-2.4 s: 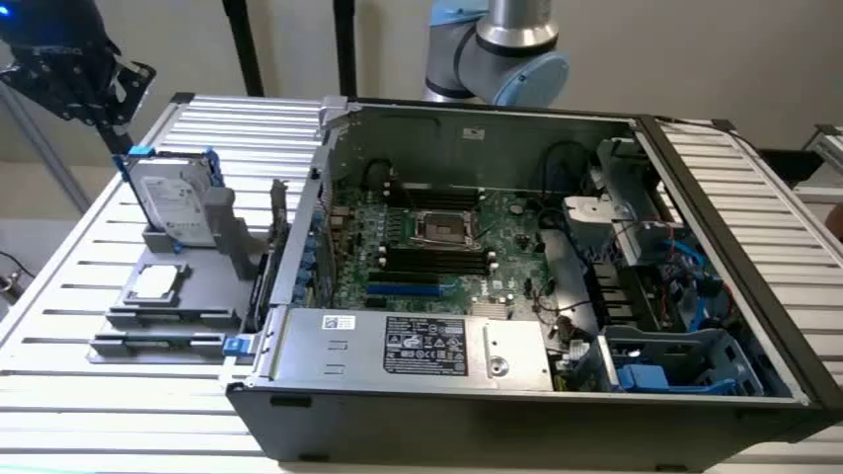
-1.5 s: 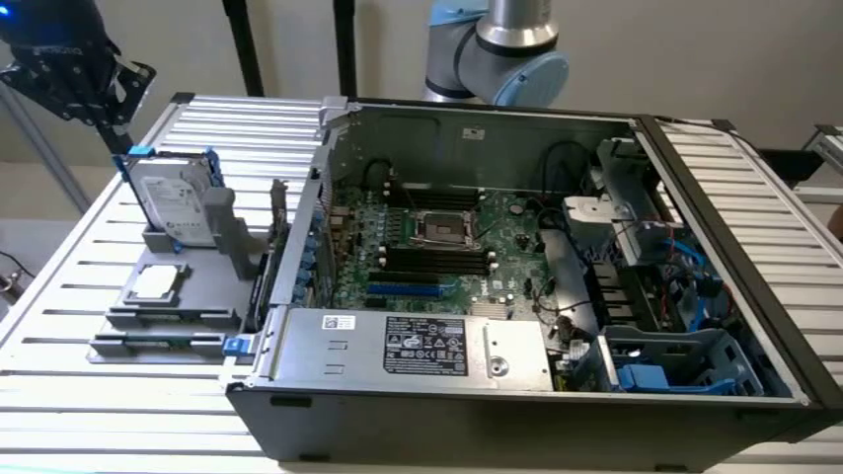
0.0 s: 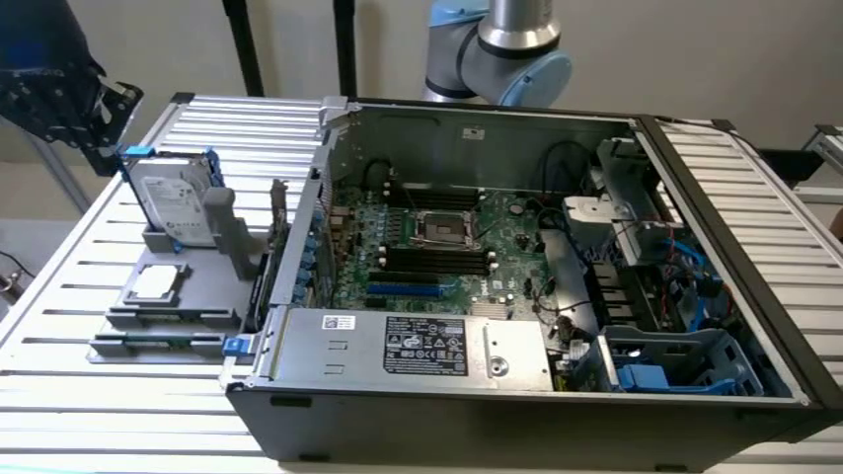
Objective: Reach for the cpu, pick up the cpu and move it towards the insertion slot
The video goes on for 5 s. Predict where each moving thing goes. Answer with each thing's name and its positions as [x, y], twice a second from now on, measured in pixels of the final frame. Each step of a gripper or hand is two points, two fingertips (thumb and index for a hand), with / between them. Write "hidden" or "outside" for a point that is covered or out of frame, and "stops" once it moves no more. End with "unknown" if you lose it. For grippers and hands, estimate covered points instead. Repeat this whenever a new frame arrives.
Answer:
gripper: [110, 167]/[110, 167] [105, 178]/[105, 178] [104, 180]/[103, 180] [109, 180]/[99, 180] [122, 180]/[85, 179] [132, 179]/[72, 176] [137, 183]/[72, 180] [141, 190]/[76, 187] [144, 196]/[80, 193] [145, 202]/[83, 200] [147, 209]/[85, 207]

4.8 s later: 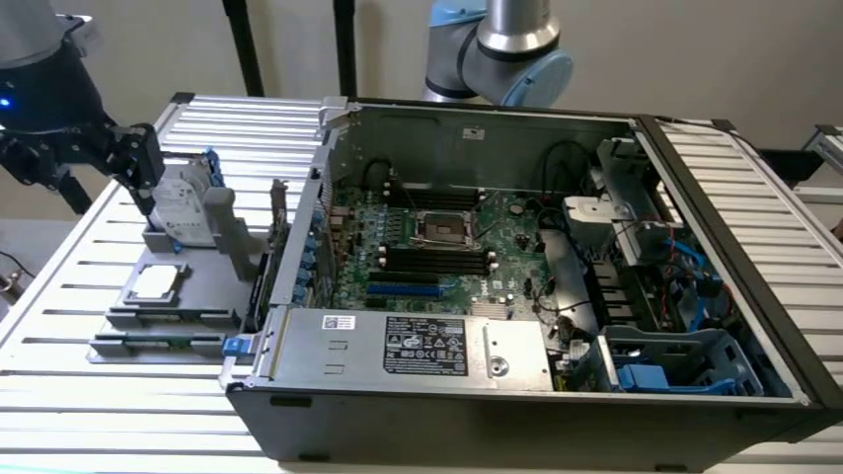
gripper: [147, 206]/[84, 205] [148, 212]/[86, 212] [149, 219]/[88, 218] [151, 225]/[91, 224] [154, 230]/[95, 230] [156, 236]/[97, 236] [158, 241]/[100, 241] [160, 246]/[103, 246] [163, 251]/[106, 251] [164, 255]/[109, 256] [167, 260]/[112, 260]

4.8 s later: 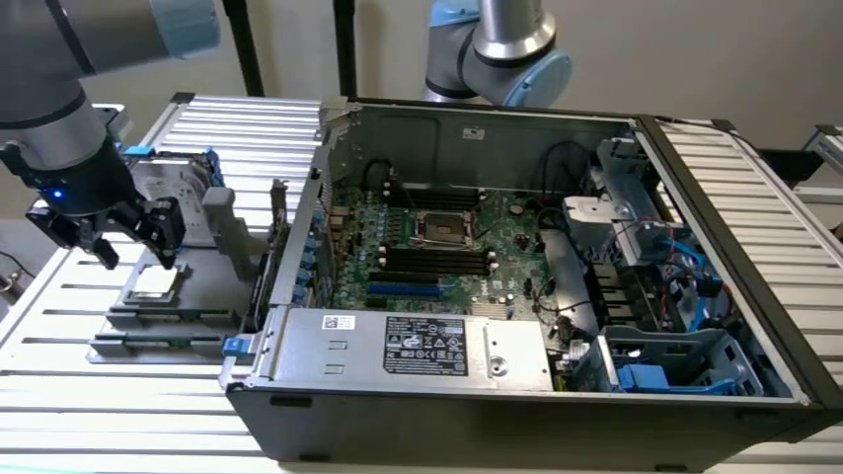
human hand: outside outside outside outside outside [832, 9]/[829, 29] [749, 4]/[733, 23] outside outside [391, 3]/[381, 17] outside
gripper: [166, 258]/[111, 258] [168, 262]/[114, 263] [170, 266]/[117, 267] [172, 267]/[120, 267] [174, 268]/[122, 267] [175, 268]/[123, 268] stops

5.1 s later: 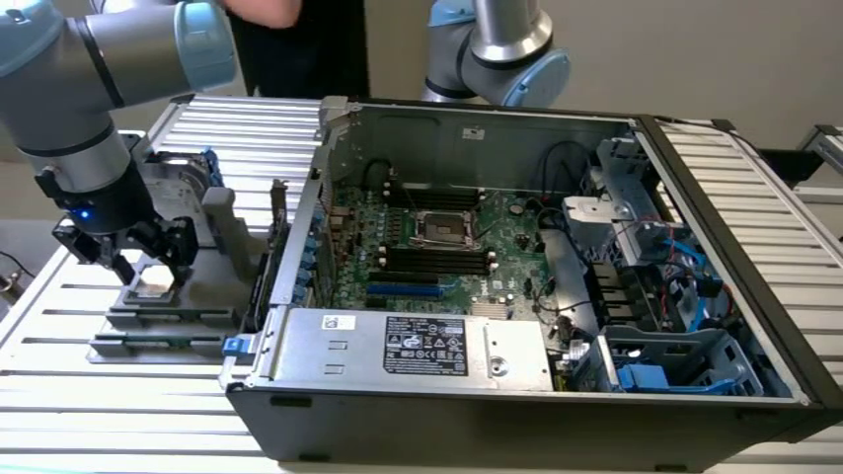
silver square CPU: [155, 282] [155, 282] [155, 282] [155, 282] [154, 280] [153, 276] [146, 266] [138, 256] [138, 243] [141, 229] [144, 215]
gripper: [177, 273]/[126, 273] [176, 273]/[128, 273] [175, 274]/[130, 273] [172, 274]/[134, 274] [172, 274]/[134, 274] [170, 271]/[131, 271] [164, 262]/[125, 261] [158, 251]/[117, 250] [153, 239]/[111, 238] [154, 227]/[110, 226] [161, 214]/[115, 212]

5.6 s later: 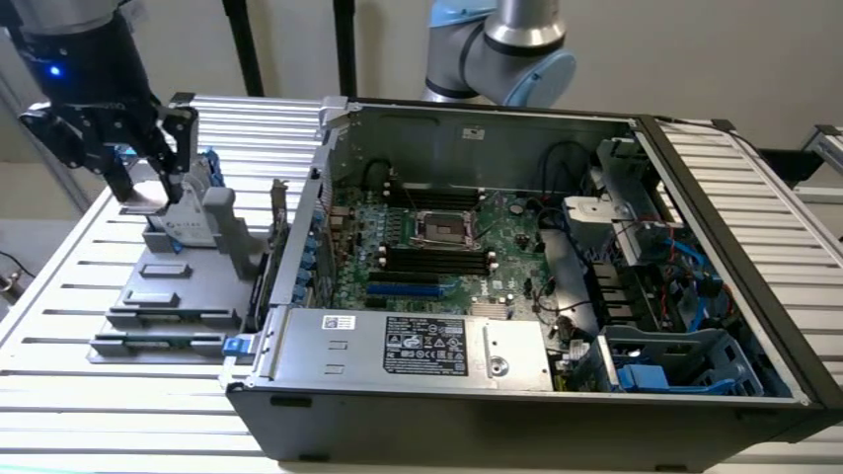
silver square CPU: [148, 198] [162, 182] [178, 168] [196, 155] [221, 154] [245, 152] [270, 150] [295, 149] [319, 147] [343, 145] [366, 144]
gripper: [176, 197]/[129, 195] [192, 183]/[144, 181] [210, 170]/[161, 168] [231, 160]/[181, 157] [255, 155]/[206, 152] [280, 153]/[231, 151] [304, 154]/[256, 151] [328, 154]/[280, 151] [351, 154]/[304, 152] [374, 154]/[329, 151] [394, 152]/[350, 149]

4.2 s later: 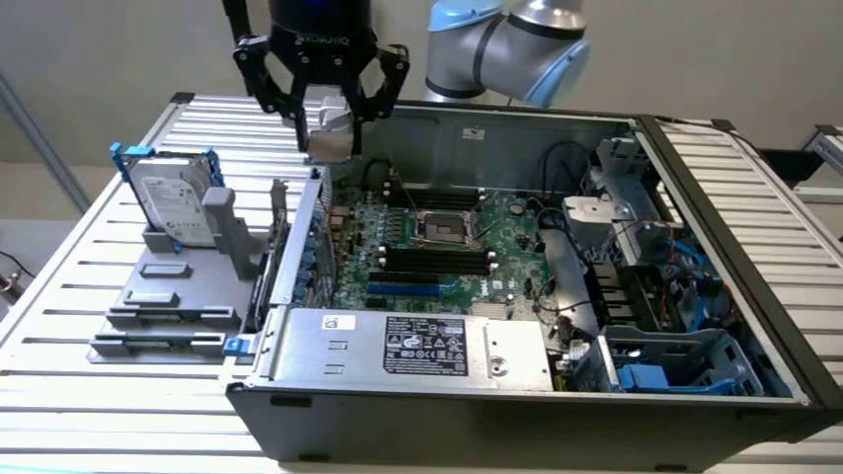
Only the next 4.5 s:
silver square CPU: [329, 146] [352, 145] [374, 142] [390, 139] [406, 136] [421, 133] [439, 132] [453, 133] [461, 134] [462, 135]
gripper: [360, 154]/[314, 152] [383, 153]/[338, 151] [401, 150]/[358, 148] [416, 146]/[374, 144] [430, 142]/[389, 140] [442, 138]/[404, 136] [458, 136]/[420, 134] [476, 138]/[438, 136] stops

